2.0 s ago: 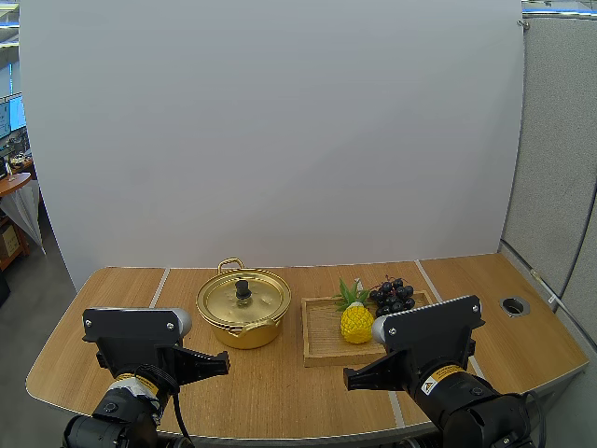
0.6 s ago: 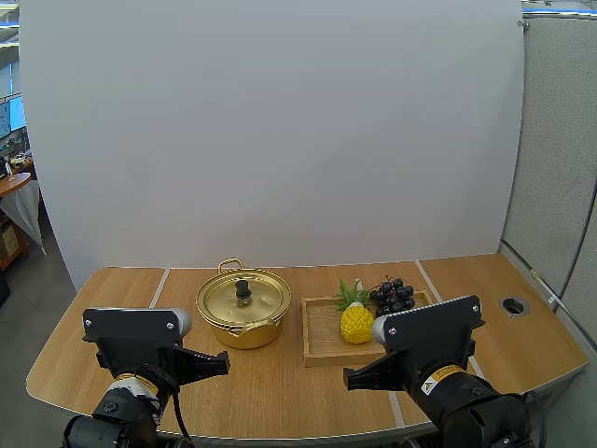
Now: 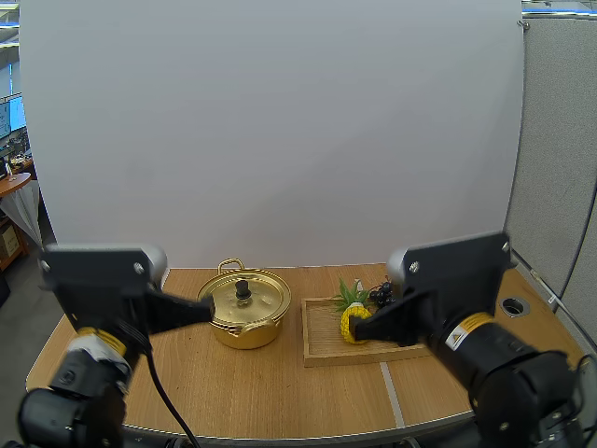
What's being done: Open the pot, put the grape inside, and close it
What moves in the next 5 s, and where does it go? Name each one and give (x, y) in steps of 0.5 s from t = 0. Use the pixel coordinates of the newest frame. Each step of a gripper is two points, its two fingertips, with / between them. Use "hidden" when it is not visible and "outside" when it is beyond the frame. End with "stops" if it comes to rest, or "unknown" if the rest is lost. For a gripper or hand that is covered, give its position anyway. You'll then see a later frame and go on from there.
gold pot lid with black knob: (243, 297) (243, 297) (243, 297) (243, 297) (243, 297) (243, 297) (243, 297) (243, 297) (243, 297) (235, 252) (214, 139)
left gripper: (140, 284)/(146, 285) (104, 168)/(112, 170) (125, 192)/(133, 194) (149, 223)/(158, 219) (184, 286)/(200, 248) (211, 282)/(231, 252) (238, 271)/(258, 248) (240, 293)/(256, 276) (240, 294)/(252, 282) (232, 248)/(240, 240) (209, 137)/(219, 130)
right gripper: (403, 285)/(409, 284) (411, 233)/(419, 231) (406, 243)/(414, 242) (396, 251)/(406, 258) (371, 251)/(384, 295) stops

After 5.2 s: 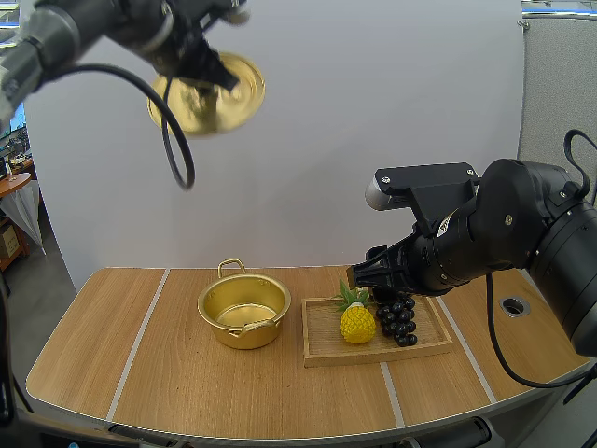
gold pot lid with black knob: (206, 94) (191, 51) (176, 9) (173, 0) stops
bunch of dark grapes: (395, 312) (395, 312) (395, 312) (395, 312) (395, 312) (395, 312) (395, 312) (395, 312) (396, 312) (402, 288) (389, 230)
right gripper: (371, 254)/(384, 299) (373, 253)/(386, 293) (374, 253)/(387, 287) (379, 265)/(393, 289) (381, 279)/(397, 296) (379, 291)/(398, 305) (377, 302)/(400, 314) (379, 311)/(399, 319) (385, 312)/(398, 316) (391, 282)/(405, 286) (381, 213)/(397, 218)

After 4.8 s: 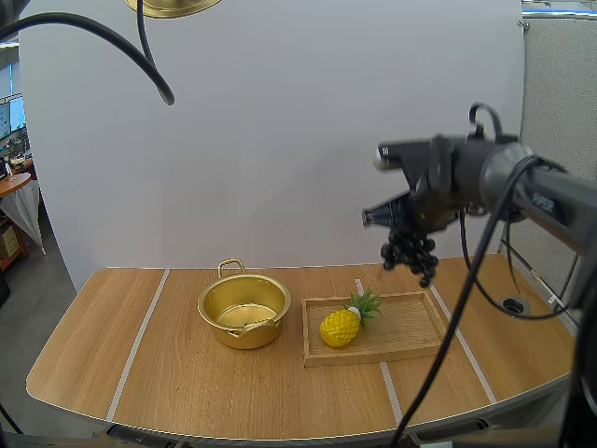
bunch of dark grapes: (409, 253) (346, 219) (289, 231) (273, 259) (257, 287) (248, 304) stops
right gripper: (397, 244)/(412, 248) (339, 198)/(355, 202) (281, 210)/(296, 215) (264, 244)/(279, 247) (248, 278)/(262, 279) (237, 299)/(253, 300) (233, 302)/(254, 302) (240, 279)/(263, 289) (260, 217)/(283, 253) (304, 251)/(347, 246) (349, 326)/(403, 286)

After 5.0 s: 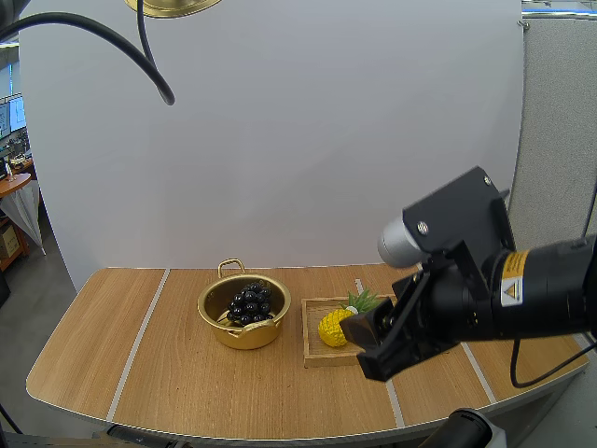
gold pot lid with black knob: (173, 0) (173, 0) (173, 0) (173, 0) (184, 47) (202, 156) (225, 237) (239, 270) (241, 289) (244, 296) (244, 297)
left gripper: outside outside outside outside (181, 58)/(192, 49) (197, 149)/(207, 141) (222, 229)/(230, 222) (235, 264)/(244, 256) (237, 284)/(246, 276) (240, 292)/(248, 285) (240, 292)/(256, 275)
right gripper: (347, 326)/(401, 286) (375, 328)/(427, 285) (387, 330)/(438, 286) stops

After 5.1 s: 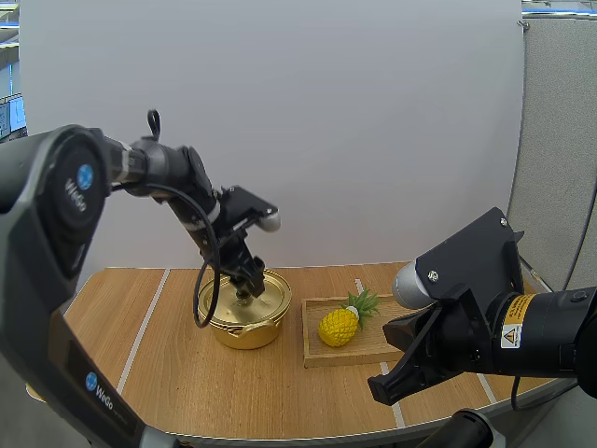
left gripper: (240, 291)/(258, 271) (201, 196)/(230, 163) (130, 161)/(163, 119) (58, 126)/(96, 75) (60, 131)/(97, 179) (92, 188)/(117, 216) (142, 276)/(149, 278) (166, 326)/(171, 327) (165, 339)/(171, 339) stops
right gripper: (386, 331)/(437, 287) (386, 331)/(437, 287) (395, 328)/(448, 289) (403, 324)/(459, 291) (413, 258)/(477, 244) (421, 233)/(489, 226) (423, 264)/(491, 255) (415, 332)/(476, 323) (409, 346)/(471, 336) stops

